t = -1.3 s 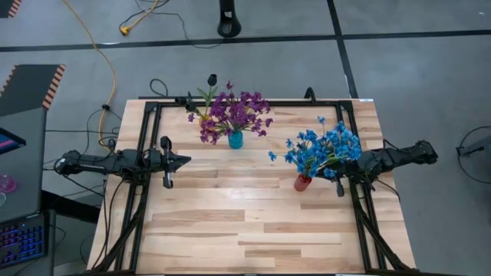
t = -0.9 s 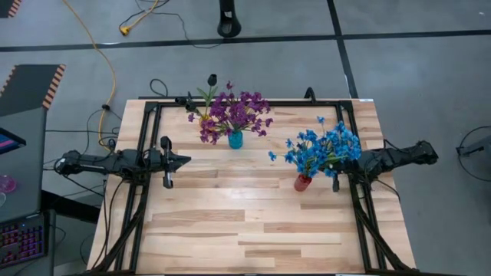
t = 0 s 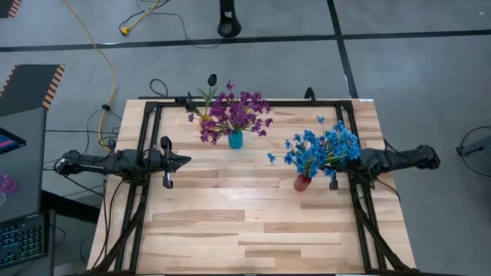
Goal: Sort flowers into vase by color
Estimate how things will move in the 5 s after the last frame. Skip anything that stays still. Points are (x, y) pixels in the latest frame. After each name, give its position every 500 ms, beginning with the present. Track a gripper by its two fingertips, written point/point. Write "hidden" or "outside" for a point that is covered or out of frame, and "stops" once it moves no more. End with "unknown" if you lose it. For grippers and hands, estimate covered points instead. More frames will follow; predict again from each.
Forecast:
robot's right gripper: (308, 164)/(308, 163) (308, 162)/(308, 161) (308, 158)/(308, 158) (306, 155)/(307, 154) (307, 151)/(307, 150) stops

